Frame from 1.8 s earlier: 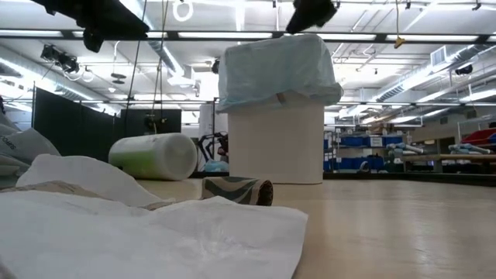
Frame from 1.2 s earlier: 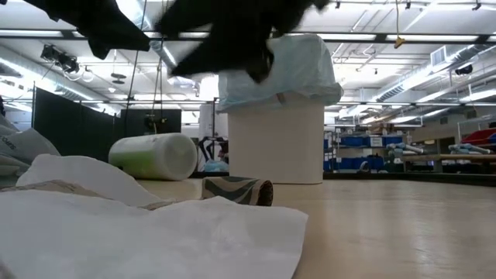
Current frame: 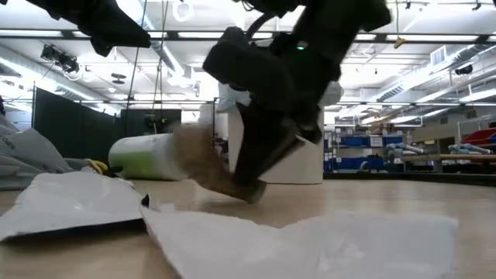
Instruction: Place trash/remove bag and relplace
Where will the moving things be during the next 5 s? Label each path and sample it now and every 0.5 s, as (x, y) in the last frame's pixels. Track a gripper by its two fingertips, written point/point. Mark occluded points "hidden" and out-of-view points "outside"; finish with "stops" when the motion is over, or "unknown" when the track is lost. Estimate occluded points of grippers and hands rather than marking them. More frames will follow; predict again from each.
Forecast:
brown patterned paper: (212, 167) (225, 5) hidden hidden hidden hidden hidden hidden hidden hidden hidden
crumpled white tissue: hidden hidden hidden hidden hidden hidden hidden (102, 179) hidden (271, 10) hidden
printed white paper scrap: (76, 204) (76, 204) (76, 204) (76, 204) (76, 204) (76, 204) (83, 206) (93, 210) stops
robot's left gripper: (149, 45)/(148, 38) (150, 43)/(149, 36) (151, 39)/(151, 32) (152, 41)/(152, 35) (153, 45)/(153, 38) (152, 46)/(151, 40) (151, 47)/(151, 41) (151, 46)/(151, 40) (156, 36)/(155, 29) stops
robot's right gripper: (236, 185)/(236, 185) (243, 18)/(243, 18) outside (281, 24)/(289, 28) outside (108, 72)/(134, 103) (85, 205)/(123, 209) (128, 140)/(129, 141) outside (277, 29)/(279, 30) (263, 24)/(275, 33)

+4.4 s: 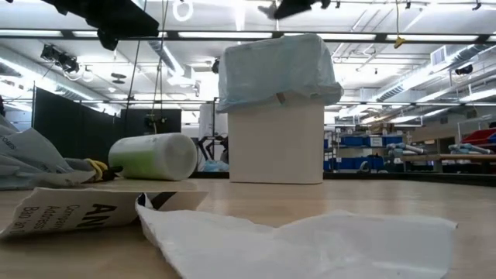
printed white paper scrap: (93, 210) (93, 210) (93, 210) (93, 210) (90, 200) (120, 107) (202, 33) (267, 14) hidden hidden hidden
large white paper scrap: (298, 248) (298, 248) (298, 248) (298, 248) (327, 251) (333, 251) stops
white trash bin: (276, 111) (276, 111) (276, 111) (276, 111) (276, 111) (276, 111) (276, 111) (276, 111) (276, 111) (279, 98) (284, 89)
light blue trash bag: (277, 73) (277, 73) (277, 73) (277, 73) (277, 73) (277, 73) (277, 73) (277, 73) (277, 73) (280, 62) (289, 71)
robot's left gripper: (157, 33)/(157, 26) (157, 34)/(157, 27) (156, 38)/(156, 32) (152, 46)/(152, 41) (150, 51)/(149, 46) stops
robot's right gripper: (274, 19)/(275, 19) (270, 33)/(281, 36) outside/(230, 8) (144, 145)/(158, 156) (167, 258)/(178, 238) (136, 120)/(136, 120) (235, 28)/(235, 28) (286, 10)/(286, 10) (288, 33)/(292, 34) outside/(261, 21) outside/(251, 25)

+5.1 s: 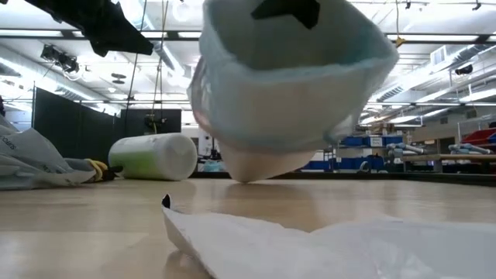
brown patterned paper: hidden (318, 157) (329, 161) (329, 161) (327, 159) (322, 154) hidden hidden hidden hidden hidden
printed white paper scrap: hidden (301, 139) (312, 143) (312, 143) (316, 142) (327, 142) hidden hidden hidden hidden hidden
white trash bin: (285, 87) (325, 122) (338, 123) (338, 123) (337, 122) (336, 119) (293, 39) (322, 87) (296, 91) (282, 86) (278, 61)
light blue trash bag: (291, 73) (327, 122) (339, 122) (339, 122) (339, 121) (336, 119) hidden (325, 45) (299, 48) (285, 42) (286, 9)
robot's left gripper: (150, 52)/(151, 48) (150, 52)/(151, 48) (148, 56)/(149, 53) (146, 66)/(148, 63) (149, 68)/(152, 64) (149, 68)/(152, 64) (150, 66)/(152, 62) (151, 63)/(154, 59) (153, 59)/(156, 55) stops
robot's right gripper: outside/(251, 13) (258, 10)/(264, 22) (304, 29)/(300, 36) (326, 51)/(319, 56) (339, 68)/(330, 70) (335, 63)/(335, 63) outside (319, 7)/(319, 7) (295, 14)/(295, 14) (281, 28)/(281, 28) (281, 23)/(281, 23)

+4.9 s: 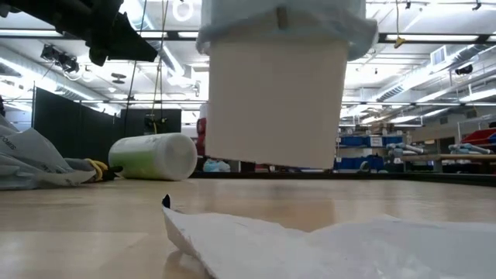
white trash bin: (277, 60) (279, 61) (282, 73) (280, 83) (276, 84) (271, 84) stops
light blue trash bag: (285, 9) (287, 10) (288, 19) (286, 32) (279, 34) (273, 33) (273, 33) (273, 33) (273, 33) (273, 33) hidden
robot's right gripper: (281, 22)/(281, 22) (281, 21)/(281, 21) (282, 25)/(282, 25) (282, 29)/(282, 29) (262, 50)/(262, 50) (263, 43)/(264, 49) (254, 14)/(258, 33) outside outside outside (124, 176)/(198, 180)

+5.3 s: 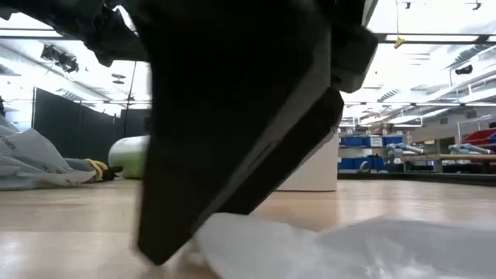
robot's left gripper: (154, 59)/(154, 54) (157, 50)/(157, 45) (161, 8)/outside outside (161, 6)/outside (164, 24)/(166, 12) (172, 26)/(174, 13) (170, 63)/(171, 50) (173, 62)/(174, 49) (181, 62)/(181, 49) (181, 57)/(181, 44)
robot's right gripper: outside/(224, 260) (225, 75)/(225, 75) outside outside outside outside (380, 19)/(391, 33) (377, 45)/(389, 60) (362, 60)/(374, 78) (347, 58)/(358, 76) (334, 67)/(337, 72)

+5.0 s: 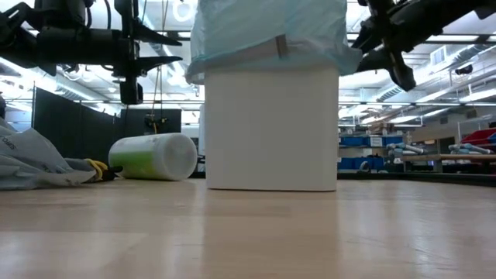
light blue trash bag: (273, 33) (271, 32) (270, 31) (270, 31) (270, 31) (270, 31) (270, 31) (270, 30) (269, 27) (267, 17) (271, 2)
robot's left gripper: (181, 57)/(181, 44) (179, 75)/(180, 61) (187, 81)/(188, 66) (191, 81)/(192, 66) (192, 82)/(193, 67) (192, 81)/(193, 66) (192, 82)/(193, 70) (192, 77)/(192, 70) (187, 55)/(187, 54) (184, 40)/(184, 40) outside
robot's right gripper: (334, 67)/(337, 72) (333, 66)/(334, 68) (332, 65)/(333, 67) (332, 64)/(333, 65) (332, 63)/(333, 65) (333, 63)/(333, 65) (333, 62)/(334, 64) (333, 62)/(334, 64) (333, 59)/(333, 59) (341, 34)/(341, 34) (353, 4)/(353, 4)

